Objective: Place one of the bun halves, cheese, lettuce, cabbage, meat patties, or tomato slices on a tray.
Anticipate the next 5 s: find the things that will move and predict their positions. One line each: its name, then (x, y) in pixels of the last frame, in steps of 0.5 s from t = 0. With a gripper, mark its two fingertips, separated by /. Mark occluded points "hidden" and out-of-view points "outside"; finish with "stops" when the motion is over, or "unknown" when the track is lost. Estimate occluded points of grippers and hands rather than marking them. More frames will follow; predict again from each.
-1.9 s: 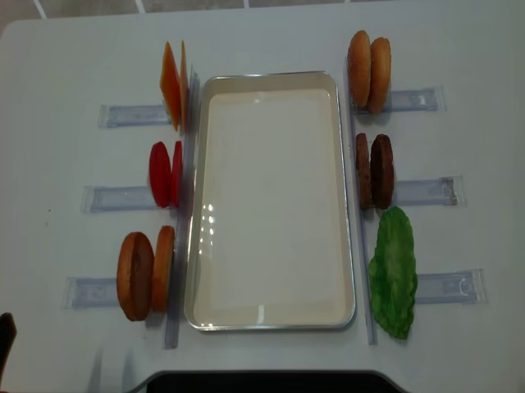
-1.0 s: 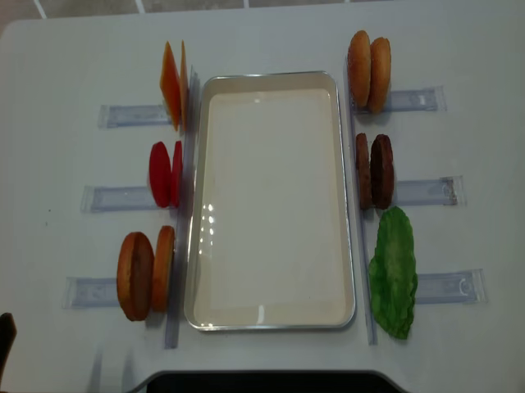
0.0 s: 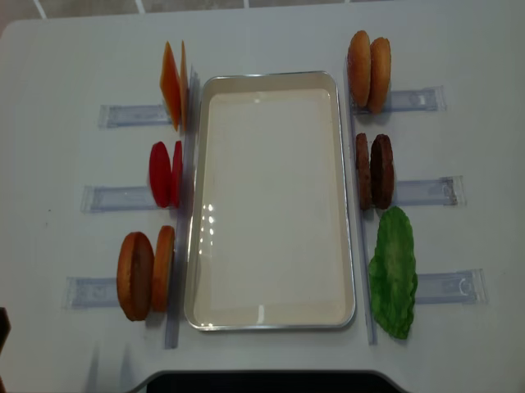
flat bun half with pale cut face: (163, 269) (163, 269) (163, 269) (163, 269) (163, 269) (163, 269) (163, 269) (163, 269) (162, 273) (162, 273) (178, 242)
black robot gripper: (2, 309)/(0, 311) (31, 283)/(8, 287) (57, 255)/(20, 262) (71, 245)/(34, 255) (146, 262)/(113, 269) (159, 263)/(125, 268) (173, 264)/(138, 267) (182, 266)/(148, 267) (173, 269)/(150, 270) (170, 269)/(152, 269) (184, 238)/(168, 236)

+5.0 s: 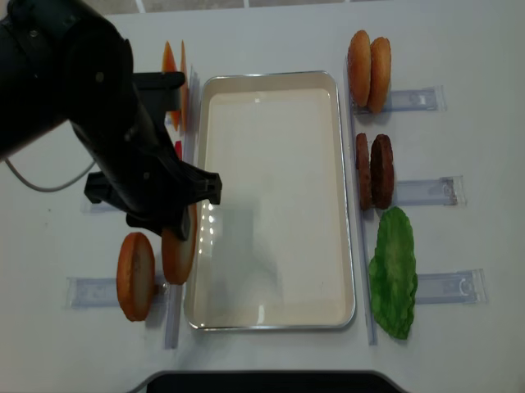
flat bun half with pale cut face: (180, 240) (215, 210) (242, 212) (268, 214) (274, 218) (274, 223) (271, 232) (268, 236) stops
black robot gripper: (185, 235)/(169, 233) (216, 210)/(202, 210) (241, 211)/(230, 213) (266, 211)/(258, 217) (272, 214)/(265, 220) (275, 214)/(259, 227) (273, 230)/(253, 245) (253, 230)/(230, 242) (227, 223)/(199, 231) (153, 199)/(120, 205) (78, 176)/(40, 180)

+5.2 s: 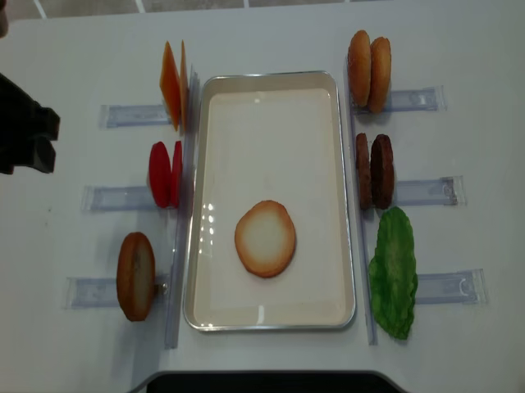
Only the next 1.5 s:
black robot gripper: (48, 166)/(8, 170) (25, 278)/(0, 282) (2, 345)/(0, 346) (10, 317)/(0, 318)

